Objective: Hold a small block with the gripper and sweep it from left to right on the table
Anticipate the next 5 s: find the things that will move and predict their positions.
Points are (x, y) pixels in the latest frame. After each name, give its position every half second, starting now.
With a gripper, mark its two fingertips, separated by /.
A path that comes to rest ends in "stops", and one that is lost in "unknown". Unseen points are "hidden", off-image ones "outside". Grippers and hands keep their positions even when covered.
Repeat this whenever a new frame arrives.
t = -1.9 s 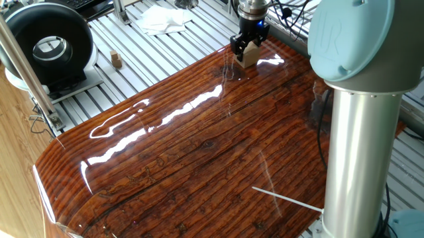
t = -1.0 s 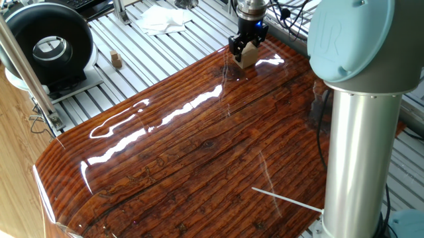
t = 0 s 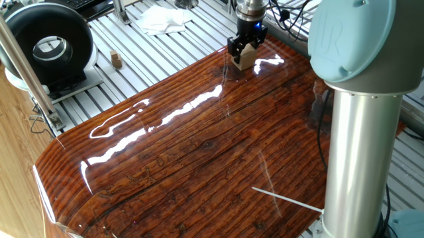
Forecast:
small wooden block: (244, 57) (241, 58) (240, 57) (238, 55) (238, 54) (237, 55) (236, 56) (236, 56) (236, 56) (234, 57) (231, 58)
gripper: (243, 60)/(244, 60) (241, 60)/(242, 60) (238, 61)/(238, 61) (238, 57)/(238, 57) (237, 58)/(237, 57) (237, 59)/(237, 59) (236, 59)/(236, 59) (235, 59)/(236, 59) (234, 60)/(234, 60) (232, 60)/(232, 60) (229, 62)/(229, 62)

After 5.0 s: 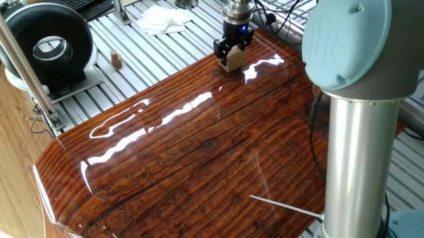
small wooden block: (231, 58) (229, 59) (228, 59) (228, 60) (228, 60) (227, 61) (226, 61) (225, 61) (224, 61) (217, 64) (219, 61)
gripper: (229, 62)/(229, 62) (228, 62)/(229, 62) (227, 64)/(227, 64) (227, 64)/(227, 64) (226, 64)/(226, 64) (225, 64)/(225, 64) (223, 65)/(223, 65) (223, 65)/(223, 65) (219, 66)/(219, 66) (216, 67)/(216, 66) (219, 62)/(219, 62)

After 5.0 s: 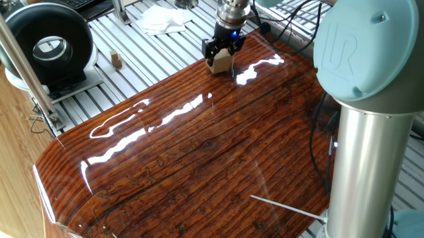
small wooden block: (219, 61) (225, 54) (227, 52) (227, 51) (229, 51) (227, 52) (224, 56) (222, 58) (223, 58) (221, 60) (220, 61)
gripper: (218, 63)/(218, 63) (224, 56)/(224, 56) (226, 54)/(226, 53) (226, 53)/(226, 53) (229, 53)/(229, 53) (227, 54)/(228, 53) (224, 58)/(224, 58) (222, 60)/(222, 60) (223, 60)/(223, 60) (221, 62)/(221, 62) (220, 64)/(220, 64)

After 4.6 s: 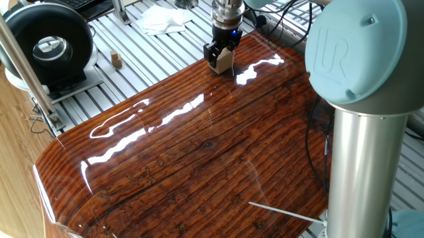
small wooden block: (221, 60) (220, 61) (220, 62) (220, 62) (219, 63) (219, 63) (218, 63) (218, 63) (216, 64) (214, 66) (211, 66)
gripper: (220, 63)/(221, 62) (219, 64)/(220, 64) (219, 65)/(219, 65) (219, 65)/(219, 64) (218, 65)/(218, 65) (217, 66)/(217, 66) (218, 66)/(218, 66) (216, 67)/(217, 67) (216, 67)/(216, 67) (211, 70)/(212, 70) (207, 71)/(207, 71)

